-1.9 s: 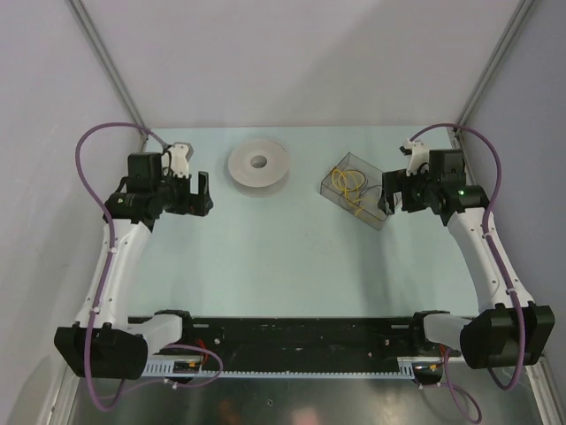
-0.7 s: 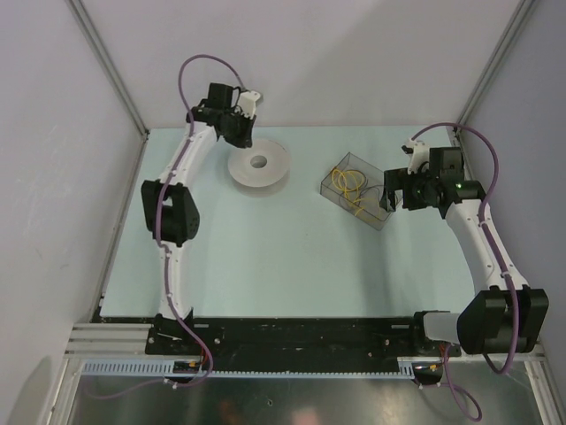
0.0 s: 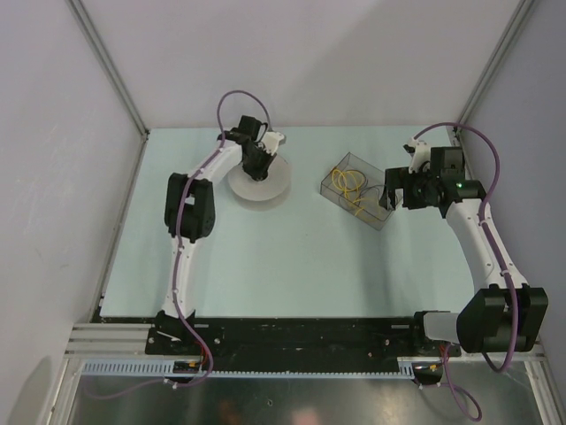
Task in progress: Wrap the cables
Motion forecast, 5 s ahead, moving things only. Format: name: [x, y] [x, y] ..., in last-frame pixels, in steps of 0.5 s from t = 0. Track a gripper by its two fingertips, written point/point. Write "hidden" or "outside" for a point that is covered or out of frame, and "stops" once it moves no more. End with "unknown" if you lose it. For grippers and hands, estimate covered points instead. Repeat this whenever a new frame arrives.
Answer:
white plastic spool: [259, 180] [264, 213] [277, 226] [280, 227] stops
thin yellow cable: [348, 185] [348, 185] [348, 185] [348, 185] [350, 184] [364, 169] [373, 121] [345, 136] [317, 171] [300, 181] [291, 178]
robot's left gripper: [266, 180]/[266, 180] [271, 215]/[271, 215] [284, 224]/[289, 229] [273, 192]/[286, 207] [262, 189]/[279, 204] [243, 161]/[266, 175] [243, 144]/[268, 156] [254, 143]/[273, 163] [268, 174]/[283, 177] [282, 171]/[286, 171] [248, 166]/[248, 166]
robot's right gripper: [380, 203]/[408, 199] [366, 198]/[392, 192] [366, 200]/[387, 191] [367, 203]/[379, 193] [368, 197]/[368, 197] [381, 137]/[381, 137] [396, 67]/[396, 67] [369, 68]/[369, 68] [326, 116]/[326, 116] [313, 125]/[313, 125] [361, 126]/[361, 126]

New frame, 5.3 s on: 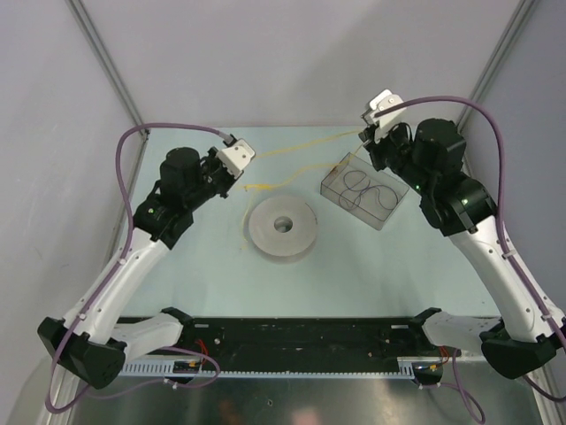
thin yellow cable: [287, 172] [287, 176] [283, 202] [265, 213] [265, 215] [269, 215] [274, 214] [274, 212] [278, 209] [280, 215] [284, 229]
robot's left gripper: [238, 163]/[238, 163] [238, 157]/[238, 157] [262, 151]/[262, 151] [270, 166]/[270, 166] [272, 162]/[272, 162] [274, 165]/[274, 165] [275, 163]/[275, 163] [276, 164]/[276, 164] [276, 163]/[276, 163] [292, 189]/[292, 189] [297, 190]/[297, 190]
robot's right gripper: [363, 132]/[363, 132] [364, 127]/[364, 127] [343, 170]/[343, 169] [327, 220]/[341, 187] [299, 256]/[300, 228] [291, 259]/[293, 234] [296, 238]/[298, 233] [302, 247]/[305, 235] [308, 240]/[308, 240] [298, 219]/[298, 219] [273, 283]/[270, 260]

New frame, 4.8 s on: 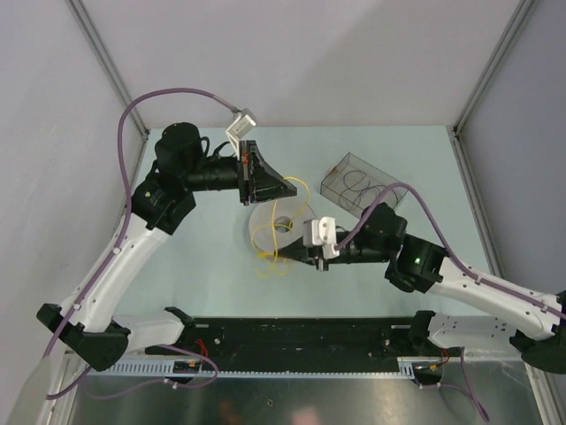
thin yellow cable: [277, 231] [299, 225] [291, 216] [293, 208] [303, 207] [327, 231] [348, 252] [365, 261] stops
robot's left gripper: [297, 191]/[297, 191] [296, 185]/[296, 185] [294, 158]/[294, 158] [274, 121]/[274, 121] [270, 133]/[270, 133] [298, 194]/[298, 194] [333, 228]/[337, 237] [296, 185]/[298, 216] [317, 205]/[317, 224] [320, 216]/[320, 231] [321, 227]/[321, 227]
robot's right gripper: [275, 252]/[275, 252] [291, 272]/[292, 242] [297, 282]/[295, 260] [319, 297]/[318, 291] [330, 275]/[330, 275] [343, 214]/[343, 214] [367, 180]/[367, 180] [337, 214]/[337, 214] [314, 236]/[314, 236] [312, 235]/[312, 235] [313, 231]/[313, 231]

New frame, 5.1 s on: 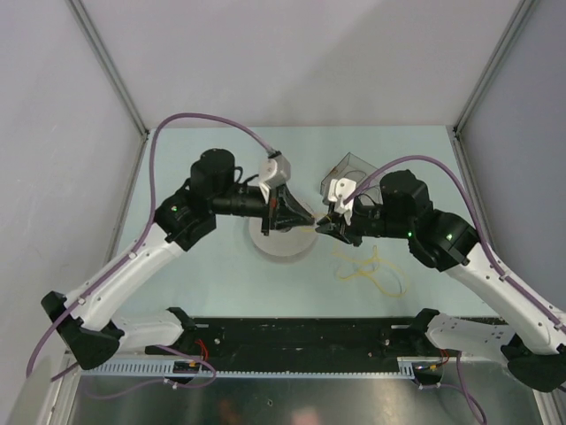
thin yellow cable: [365, 263] [331, 248] [322, 244] [307, 233] [283, 218] [286, 199] [302, 195] [317, 198] [322, 205] [324, 219] [335, 230]
robot's left gripper: [314, 220]/[314, 220] [254, 168]/[254, 168] [255, 181]/[255, 181] [253, 184]/[253, 184] [212, 166]/[212, 166] [149, 162]/[149, 162] [119, 216]/[119, 216] [125, 230]/[125, 230] [131, 233]/[131, 233] [156, 206]/[156, 206] [269, 189]/[269, 189]
robot's right gripper: [316, 229]/[317, 224] [348, 253]/[354, 227] [352, 305]/[347, 281] [335, 296]/[334, 290] [352, 227]/[352, 227] [449, 149]/[449, 149] [530, 138]/[530, 138] [536, 147]/[536, 147] [532, 159]/[532, 159] [490, 184]/[490, 184] [455, 230]/[471, 220]

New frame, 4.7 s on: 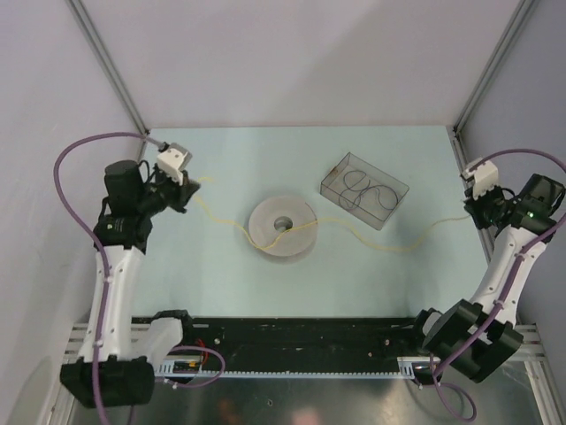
thin yellow cable: [325, 227] [341, 232] [354, 237] [358, 240] [360, 240] stops
robot's left gripper: [199, 185]/[199, 185] [285, 191]/[285, 191] [292, 188]/[292, 188] [298, 194]/[298, 194] [300, 195]/[300, 195] [300, 195]/[300, 195] [301, 197]/[305, 200] [310, 203]/[310, 203] [308, 201]/[308, 201] [307, 193]/[307, 193] [308, 193]/[308, 193]
robot's right gripper: [467, 206]/[467, 206] [430, 225]/[452, 206] [338, 212]/[353, 176] [296, 220]/[306, 181] [300, 198]/[306, 181] [306, 187]/[306, 187] [313, 189]/[313, 189] [314, 191]/[314, 191] [310, 205]/[311, 203] [320, 212]/[334, 179] [307, 208]/[320, 180]

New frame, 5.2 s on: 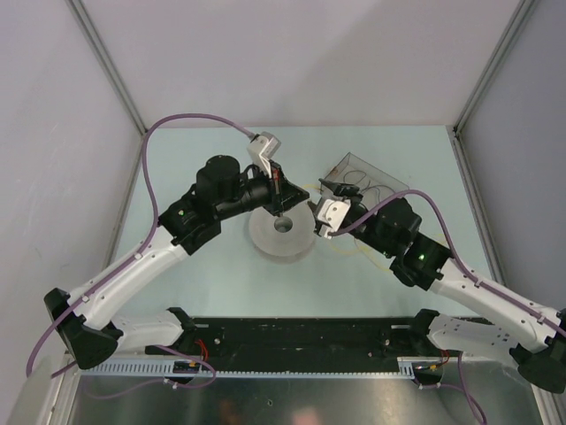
thin yellow cable: [363, 240] [363, 239] [363, 238] [363, 238] [363, 238] [363, 238] [363, 237] [364, 237] [367, 237] [376, 238] [379, 240]
robot's left gripper: [308, 193]/[308, 193] [306, 191]/[306, 191] [307, 192]/[307, 192] [309, 194]/[309, 194] [308, 189]/[308, 189] [310, 191]/[310, 191] [310, 190]/[310, 190] [308, 189]/[308, 189] [300, 186]/[311, 191] [236, 197]/[251, 201] [250, 229]/[258, 226]
robot's right gripper: [308, 201]/[318, 180] [309, 192]/[310, 190] [314, 187]/[314, 186] [319, 189]/[321, 184] [320, 205]/[339, 172] [307, 199]/[316, 181] [310, 189]/[315, 178] [313, 185]/[316, 180] [318, 183]/[318, 183] [358, 180]/[358, 180] [366, 190]/[366, 190]

